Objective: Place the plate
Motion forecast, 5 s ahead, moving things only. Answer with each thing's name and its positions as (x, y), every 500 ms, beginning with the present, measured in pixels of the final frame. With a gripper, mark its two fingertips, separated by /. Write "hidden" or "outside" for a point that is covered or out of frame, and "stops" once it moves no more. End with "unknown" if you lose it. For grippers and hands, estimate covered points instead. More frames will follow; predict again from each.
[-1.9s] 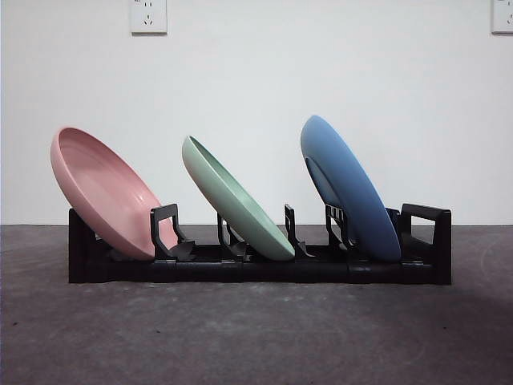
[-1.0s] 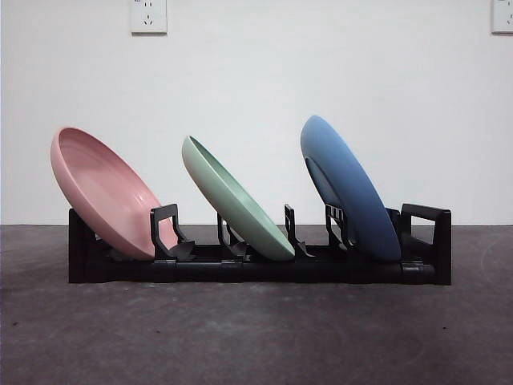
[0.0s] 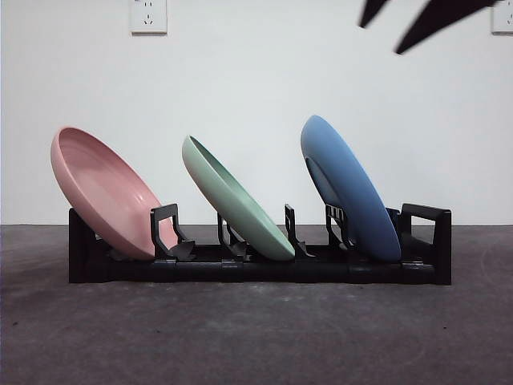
blue plate: (351, 188) (351, 188) (347, 174) (355, 102) (425, 86) (369, 172) (273, 269) (251, 315) (251, 321) stops
left gripper: outside outside outside outside outside outside outside outside outside (54, 138)/(101, 127) (61, 136)/(91, 135)
right gripper: (362, 26)/(398, 53) (318, 103)/(349, 110) (305, 121)/(321, 118) (317, 43)/(326, 40) (411, 44)/(418, 40) (375, 159)/(380, 149) (287, 298)/(293, 283) (257, 364)/(268, 335) (302, 110)/(336, 122) (318, 47)/(358, 70) (321, 42)/(362, 66)

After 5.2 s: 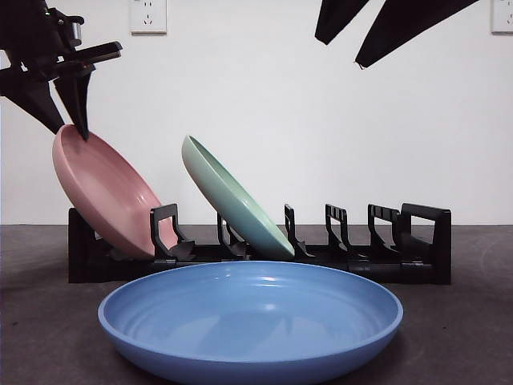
pink plate: (115, 192) (95, 144) (62, 129) (22, 146) (54, 189) (129, 242) (207, 271) (240, 299) (247, 305) stops
left gripper: (64, 135)/(86, 140) (41, 100)/(52, 102) (2, 81)/(7, 82) outside outside outside (84, 245)/(97, 241) (93, 282)/(126, 276) (40, 242)/(77, 230) outside outside
right gripper: (321, 42)/(362, 66) (321, 42)/(362, 66) (322, 42)/(362, 66) (329, 42)/(369, 63) (348, 24)/(388, 39) (374, 0)/(410, 12) outside outside outside (255, 29)/(295, 52) (183, 93)/(220, 106)

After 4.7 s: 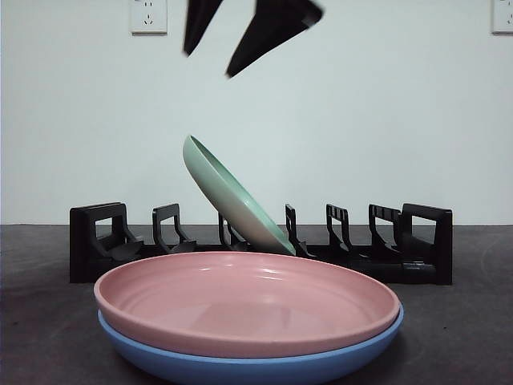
green plate: (236, 200) (236, 200) (233, 192) (228, 124) (247, 15) (282, 47) (256, 153) (241, 239) (247, 279) (250, 291) (250, 291)
right gripper: (187, 55)/(229, 76) (181, 117)/(214, 125) (179, 148)/(199, 146) (181, 135)/(190, 131) outside outside (200, 198)/(207, 189) (208, 241)/(214, 230) (221, 275)/(226, 256) (299, 202)/(308, 189) (403, 106)/(415, 104)

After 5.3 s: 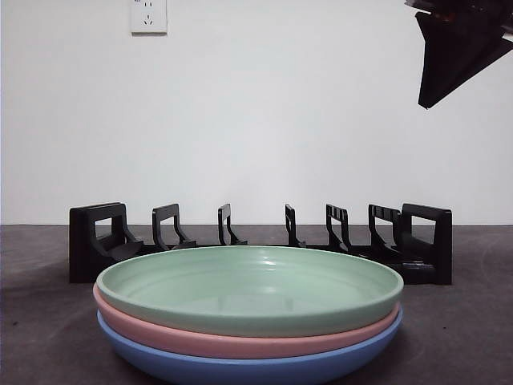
right gripper: (422, 105)/(428, 107) (423, 105)/(430, 107) (422, 105)/(428, 107) (422, 105)/(429, 107) (430, 92)/(437, 95) (437, 81)/(443, 83) outside outside outside outside outside

